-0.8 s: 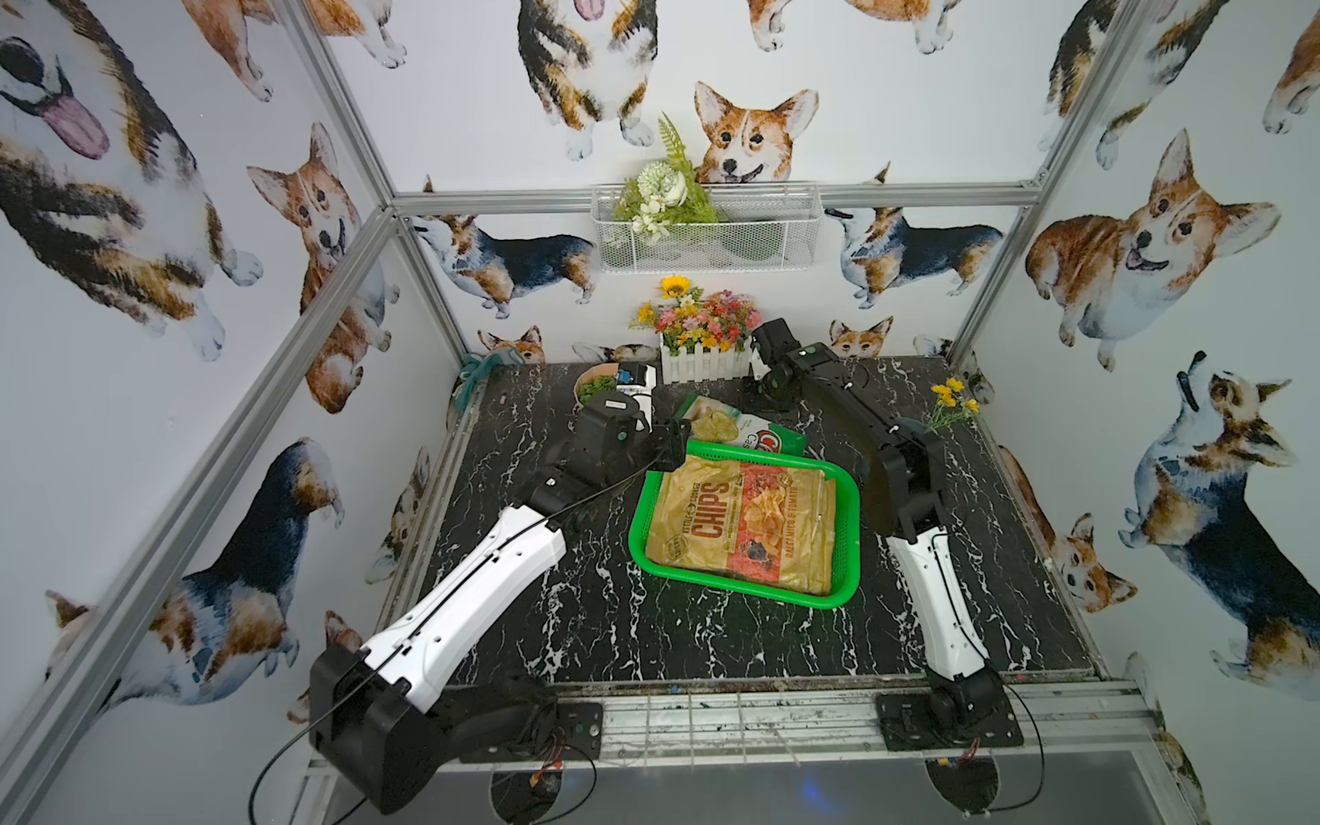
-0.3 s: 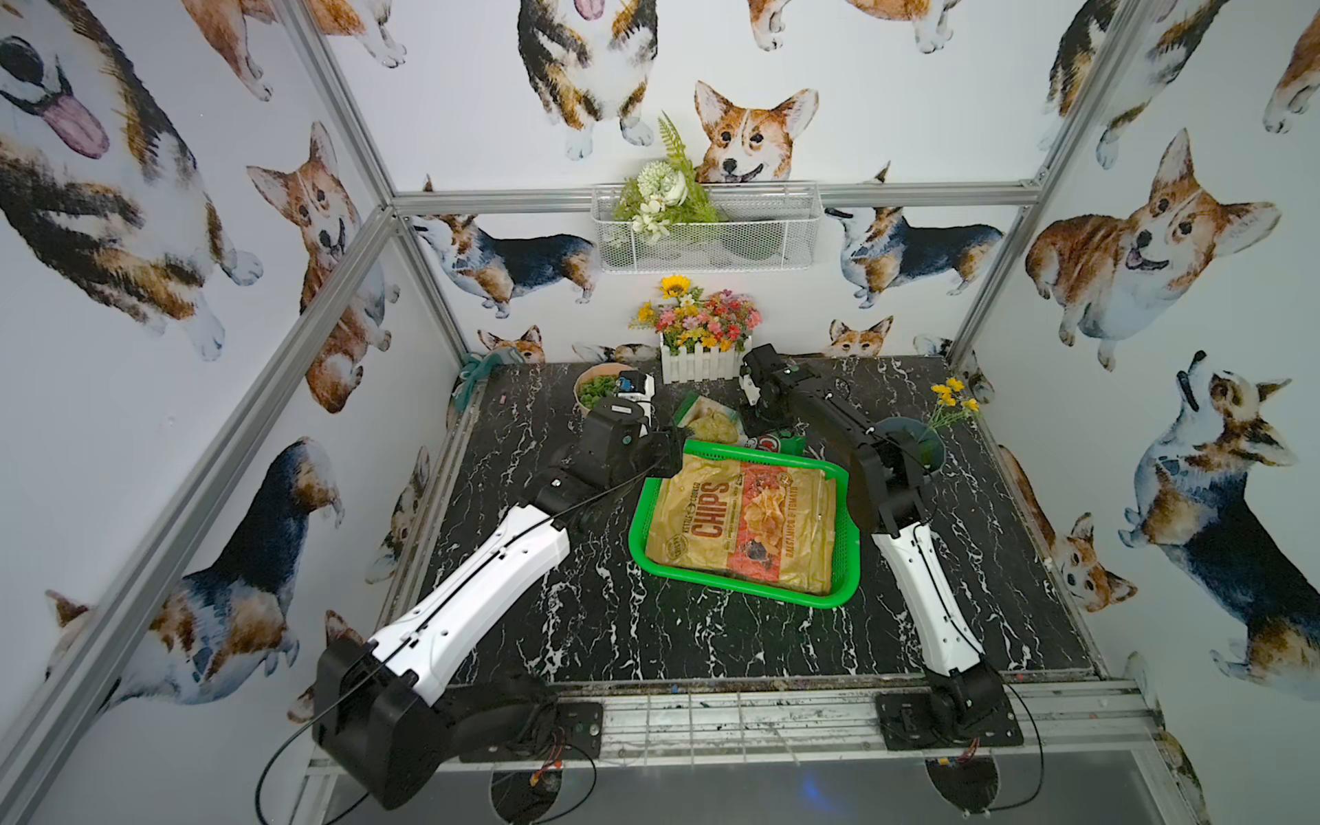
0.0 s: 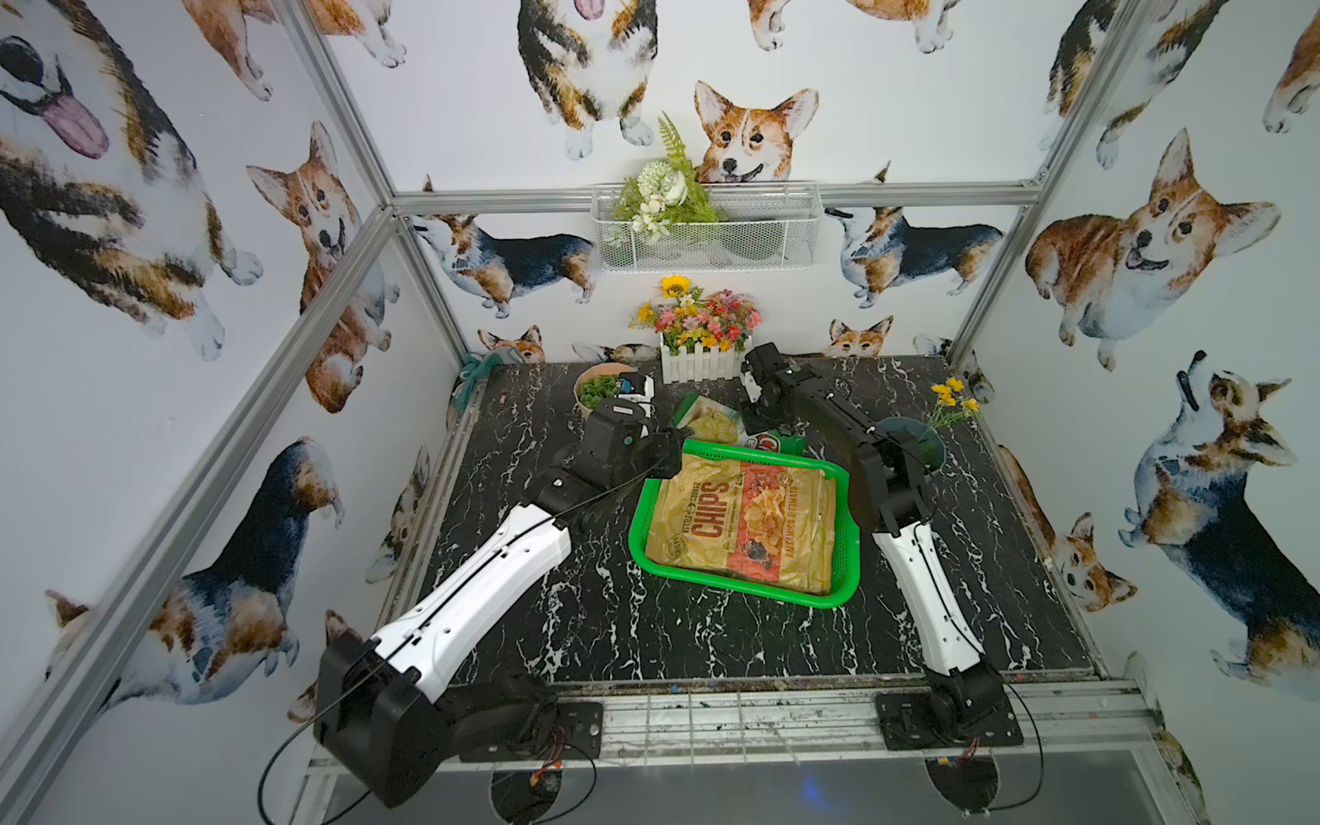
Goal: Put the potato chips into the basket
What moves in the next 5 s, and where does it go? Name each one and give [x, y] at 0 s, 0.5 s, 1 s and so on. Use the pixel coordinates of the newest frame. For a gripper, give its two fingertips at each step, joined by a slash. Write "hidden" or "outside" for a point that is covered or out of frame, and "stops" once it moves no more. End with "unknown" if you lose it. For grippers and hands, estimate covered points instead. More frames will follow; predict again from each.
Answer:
green and white Chuba chips bag: [738, 437] [738, 437] [738, 437] [735, 437] [730, 437] [760, 417] [796, 388] [784, 383] [777, 402] [760, 466] [764, 523]
robot's left gripper: [652, 434]/[682, 434] [649, 440]/[679, 439] [650, 441]/[680, 440] [652, 444]/[681, 443] [652, 451]/[681, 449] [649, 455]/[678, 451] [652, 456]/[681, 453] [652, 453]/[681, 449] [629, 453]/[660, 449] [592, 451]/[623, 443] [583, 455]/[613, 446]
robot's right gripper: [755, 425]/[756, 425] [770, 382]/[771, 382] [751, 422]/[771, 416] [716, 426]/[734, 414] [726, 415]/[727, 415] [777, 390]/[777, 389] [773, 349]/[774, 349] [769, 333]/[769, 333] [765, 347]/[765, 347] [749, 430]/[749, 430] [750, 489]/[750, 489]

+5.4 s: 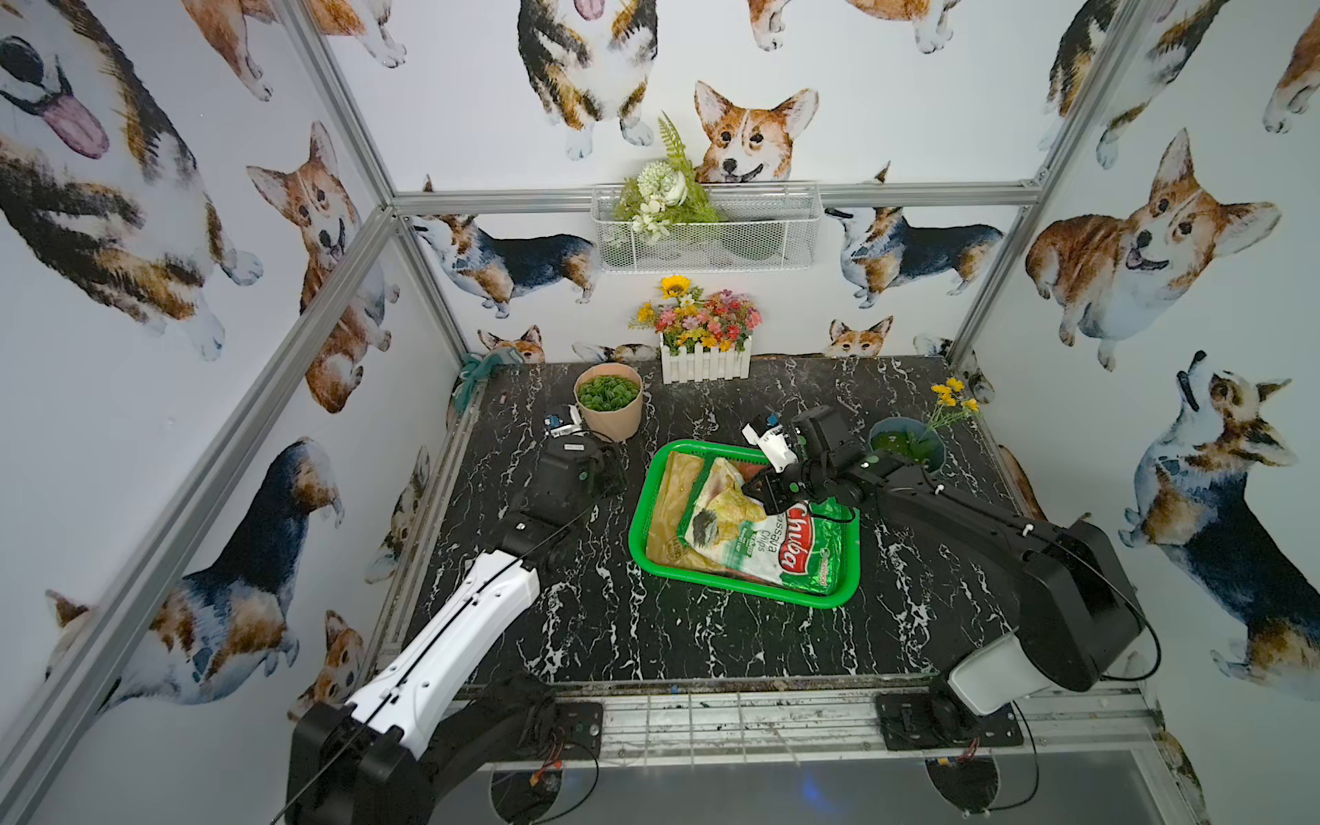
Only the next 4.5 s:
robot's left gripper: [586, 457]/[616, 447] [584, 463]/[614, 452] [574, 463]/[604, 452] [503, 451]/[534, 436] [479, 479]/[513, 466] [510, 467]/[545, 462] [536, 480]/[570, 480] [545, 479]/[578, 479] [527, 477]/[578, 472] [528, 477]/[579, 472]
robot's right gripper: [744, 490]/[744, 490] [715, 477]/[733, 467] [704, 497]/[722, 489] [866, 427]/[906, 432] [931, 489]/[970, 506] [904, 481]/[944, 486] [904, 474]/[941, 477] [894, 479]/[946, 484] stops

